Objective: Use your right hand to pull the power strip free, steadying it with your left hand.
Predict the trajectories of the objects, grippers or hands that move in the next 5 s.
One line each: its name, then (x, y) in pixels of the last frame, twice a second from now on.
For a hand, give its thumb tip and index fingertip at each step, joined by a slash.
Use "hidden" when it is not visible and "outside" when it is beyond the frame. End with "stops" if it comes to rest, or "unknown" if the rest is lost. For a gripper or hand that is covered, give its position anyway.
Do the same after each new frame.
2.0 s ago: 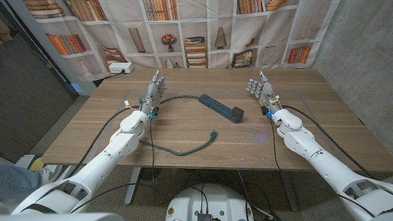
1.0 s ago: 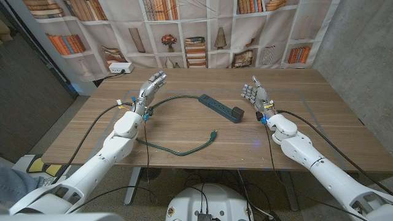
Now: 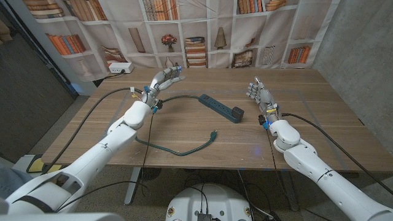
left robot hand: (185, 77)/(180, 68) (196, 80)/(192, 70) (204, 88)/(202, 76) (211, 91)/(208, 82) (219, 98)/(214, 88) (225, 103)/(220, 95) (227, 107)/(221, 100) (228, 109)/(222, 103) (227, 110)/(222, 104) stops
right robot hand: (256, 77)/(250, 84) (259, 77)/(253, 84) (260, 79)/(254, 85) (260, 79)/(255, 86) (261, 81)/(256, 87) (262, 81)/(257, 88) (264, 82)/(258, 89) (264, 83)/(258, 90) (263, 83)/(259, 90) (254, 89)/(258, 91) (249, 95)/(256, 93)

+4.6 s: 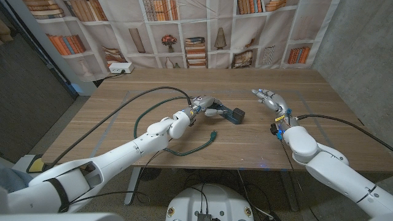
right robot hand: (252, 90)/(258, 91) (249, 96)/(255, 93) (245, 103)/(253, 96) (241, 109)/(250, 98) (238, 111)/(247, 101) (237, 112)/(245, 103) (237, 114)/(243, 105) stops

